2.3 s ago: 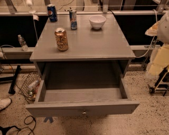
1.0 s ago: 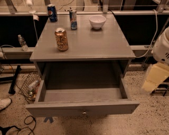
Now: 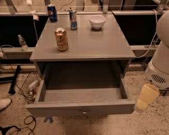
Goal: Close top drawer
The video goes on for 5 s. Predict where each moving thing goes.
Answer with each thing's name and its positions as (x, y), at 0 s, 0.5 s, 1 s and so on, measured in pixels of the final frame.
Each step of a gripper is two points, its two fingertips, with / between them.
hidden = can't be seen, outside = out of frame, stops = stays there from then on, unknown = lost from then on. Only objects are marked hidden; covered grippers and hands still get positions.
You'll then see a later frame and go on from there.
robot gripper with yellow fingers: (138, 110)/(157, 69) (137, 114)/(157, 74) (135, 114)/(157, 76) (127, 117)/(153, 84) (122, 118)/(150, 90) (118, 119)/(148, 97) (115, 120)/(145, 103) (113, 122)/(142, 107) (110, 123)/(139, 108) (108, 124)/(137, 110) (105, 126)/(134, 112)

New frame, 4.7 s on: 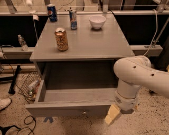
gray top drawer: (83, 89) (83, 89) (83, 89) (83, 89) (83, 89) (83, 87) (83, 87) (83, 84) (83, 80) (83, 76) (82, 75)
robot gripper with yellow fingers: (107, 125)/(136, 110) (106, 126)/(132, 113) (108, 126)/(127, 117) (111, 124)/(121, 120) (113, 121)/(115, 121) (111, 115)/(113, 114) (110, 113)/(112, 112) (104, 106)/(106, 105) (98, 97)/(100, 96) (92, 90)/(94, 89) (90, 88)/(92, 87)

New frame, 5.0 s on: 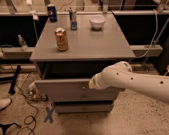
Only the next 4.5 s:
gray top drawer: (82, 75) (82, 73) (82, 71) stops
robot gripper with yellow fingers: (90, 88)/(92, 87) (89, 86)/(91, 85) (87, 82)/(89, 81) (89, 81)/(90, 80) (90, 80)/(92, 79) (91, 81)/(93, 80) (93, 82)/(95, 81) (103, 82)/(104, 81) (113, 81)/(115, 80) (120, 81)/(122, 80)

